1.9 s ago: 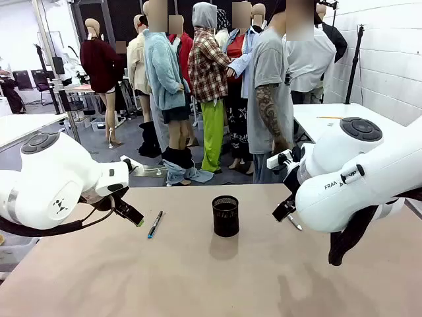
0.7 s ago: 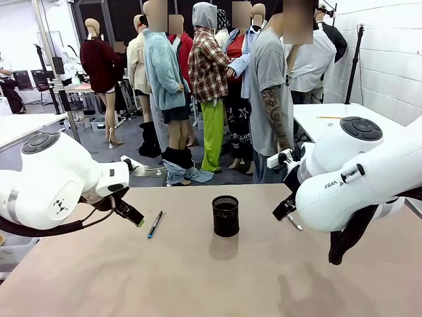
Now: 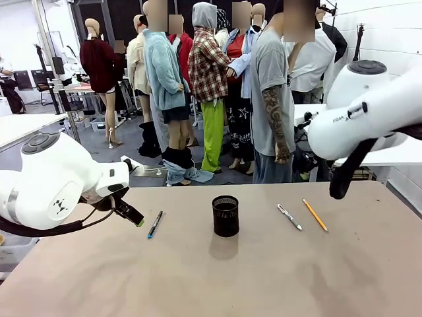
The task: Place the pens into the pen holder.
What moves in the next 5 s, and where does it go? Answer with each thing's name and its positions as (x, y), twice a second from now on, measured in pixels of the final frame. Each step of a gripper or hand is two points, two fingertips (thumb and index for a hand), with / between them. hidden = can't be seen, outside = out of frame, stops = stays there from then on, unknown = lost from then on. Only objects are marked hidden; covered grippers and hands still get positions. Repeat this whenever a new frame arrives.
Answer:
yellow pencil with eraser: (315, 215) (315, 215) (315, 215) (315, 215) (315, 215) (316, 212) (318, 209) (319, 205) (287, 190) (255, 175) (228, 165)
hand on the left: (288, 157)/(283, 162) (290, 157)/(285, 162) (294, 153)/(291, 159) (330, 116)/(334, 121) (342, 115)/(347, 120) (338, 109)/(343, 113) (331, 99)/(336, 102) (325, 89)/(330, 91) (317, 92)/(322, 95) (310, 95)/(314, 99) (305, 99)/(310, 103)
robot's right gripper: (328, 167)/(303, 176) (327, 176)/(304, 184) (327, 180)/(303, 188) (326, 201)/(303, 208) (322, 206)/(300, 212) (319, 210)/(304, 214) (315, 213)/(312, 214) (315, 204)/(314, 204) (284, 180)/(283, 181) (241, 167)/(241, 168) (222, 161)/(222, 162)

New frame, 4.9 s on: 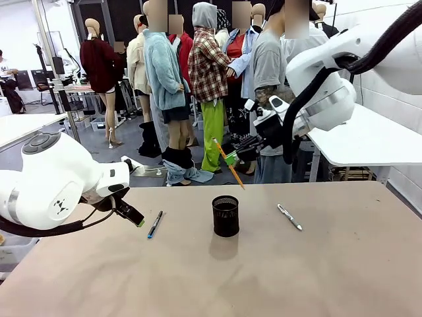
yellow pencil with eraser: (229, 164) (224, 169) (218, 175) (214, 187) (215, 195) (216, 203) (216, 207) stops
hand on the left: (303, 98)/(308, 102) (314, 102)/(318, 106) (325, 105)/(327, 110) (325, 113)/(329, 115) (320, 108)/(325, 110) (316, 98)/(322, 101) (318, 99)/(323, 102) (323, 106)/(328, 110) (328, 114)/(333, 118) (325, 112)/(331, 116) (320, 103)/(325, 107)
robot's right gripper: (226, 161)/(225, 162) (214, 166)/(214, 167) (213, 175)/(213, 176) (211, 183)/(211, 184) (211, 194)/(211, 195) (217, 195)/(218, 199) (234, 179)/(234, 185) (273, 164)/(267, 171) (301, 182)/(289, 190) (289, 184)/(275, 190) (286, 199)/(272, 205)

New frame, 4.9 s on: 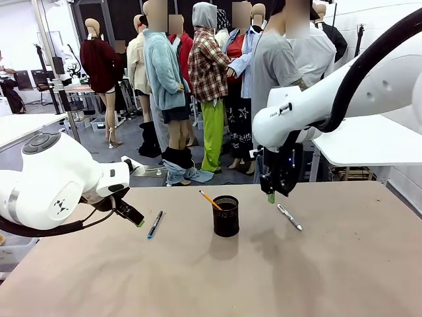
silver pen with gray grip: (289, 217) (289, 217) (289, 217) (289, 217) (289, 217) (275, 202) (257, 185) (237, 176) (220, 175) (215, 178) (217, 185)
yellow pencil: hidden hidden (316, 85) (317, 86) (318, 87) (298, 90) (272, 93) (250, 97) (231, 101) (217, 113) (205, 122)
gray and black pen: hidden hidden hidden hidden hidden hidden hidden (241, 99) (231, 101) (215, 106) (201, 109)
hand on the left: (320, 106)/(325, 109) (319, 95)/(324, 99) (319, 84)/(323, 89) (318, 84)/(323, 87) (319, 83)/(323, 88) (299, 86)/(303, 91) (274, 89)/(279, 95) (248, 94)/(252, 100) (231, 98)/(234, 104) (219, 101)/(221, 108) (206, 102)/(208, 110)
hand on the right: outside outside (316, 90)/(313, 98) (317, 91)/(313, 98) (317, 91)/(311, 98) (295, 89)/(289, 96) (269, 88)/(263, 95) (247, 95)/(240, 102) (236, 105)/(229, 113) (233, 115)/(224, 126) (220, 122)/(214, 134)
robot's right gripper: (285, 196)/(271, 201) (288, 206)/(273, 211) (291, 210)/(277, 214) (289, 212)/(281, 215) (286, 213)/(284, 214) (279, 200)/(277, 201) (255, 180)/(254, 181) (229, 168)/(230, 169) (214, 169)/(214, 170) (210, 173)/(210, 174) (213, 181)/(213, 181)

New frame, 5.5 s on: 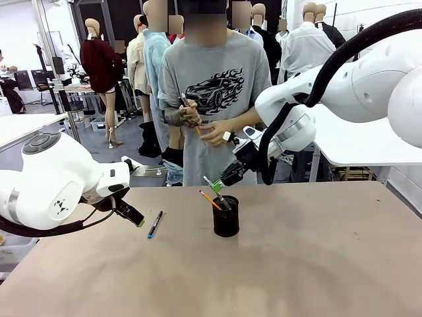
silver pen with gray grip: (218, 194) (223, 211) stops
yellow pencil: (194, 124) (193, 153) (210, 171) (224, 188) (223, 195) (216, 199) stops
gray and black pen: (189, 109) (184, 129) (203, 152) (222, 180) (224, 195) (224, 210) stops
hand on the left: (194, 103)/(196, 112) (189, 126)/(191, 135) (208, 150)/(209, 158) (228, 177)/(226, 184) (220, 177)/(216, 183) (173, 151)/(166, 159) (176, 165)/(170, 172) (179, 179)/(175, 186) (184, 184)/(181, 191) (193, 182)/(190, 190) (201, 181)/(198, 189)
hand on the right: (200, 127)/(201, 137) (215, 137)/(216, 147) (230, 141)/(230, 152) (240, 144)/(238, 155) (244, 150)/(243, 161) (253, 176)/(260, 185) (254, 179)/(260, 187) (255, 181)/(260, 189) (260, 182)/(264, 189) (267, 181)/(271, 189) (272, 180)/(276, 188)
robot's left gripper: (141, 223)/(122, 211) (141, 223)/(122, 211) (141, 223)/(122, 211) (141, 223)/(122, 211) (141, 223)/(122, 211) (141, 223)/(122, 211) (141, 222)/(122, 210) (151, 212)/(130, 204) (165, 210)/(143, 208) (165, 217)/(142, 215) (162, 226)/(140, 222)
robot's right gripper: (213, 189)/(214, 190) (217, 189)/(217, 192) (243, 171)/(243, 176) (322, 175)/(320, 180) (351, 182)/(349, 185) stops

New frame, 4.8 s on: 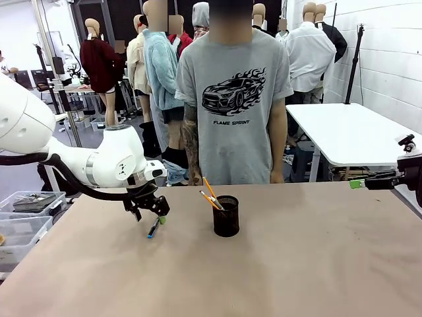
black marker with blue cap: (155, 225) (154, 225) (152, 225) (152, 221) (158, 202) (179, 183) (182, 188) (201, 181) (219, 167) (224, 171) (227, 174)
robot's left gripper: (163, 223)/(141, 219) (159, 226)/(143, 223) (154, 226)/(148, 225) (152, 227)/(149, 226) (156, 200)/(154, 199) (178, 188)/(177, 186) (182, 193)/(181, 191) (203, 185)/(202, 183) (219, 172)/(219, 171) (226, 175)/(226, 174) (229, 177)/(229, 176)

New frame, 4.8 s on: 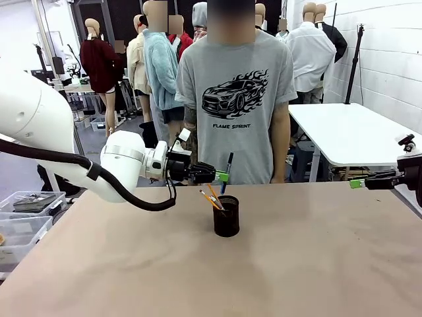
black marker with blue cap: (227, 174) (228, 174) (230, 173) (233, 174) (237, 182) (238, 185) (238, 199) (235, 202) stops
robot's left gripper: (228, 178)/(228, 177) (230, 180)/(230, 179) (231, 178)/(231, 176) (234, 178)/(234, 176) (238, 187)/(237, 185) (240, 189)/(239, 187) (239, 192)/(237, 188) (240, 194)/(236, 184) (232, 173)/(229, 159) (176, 166)/(169, 153) (125, 178)/(111, 170)

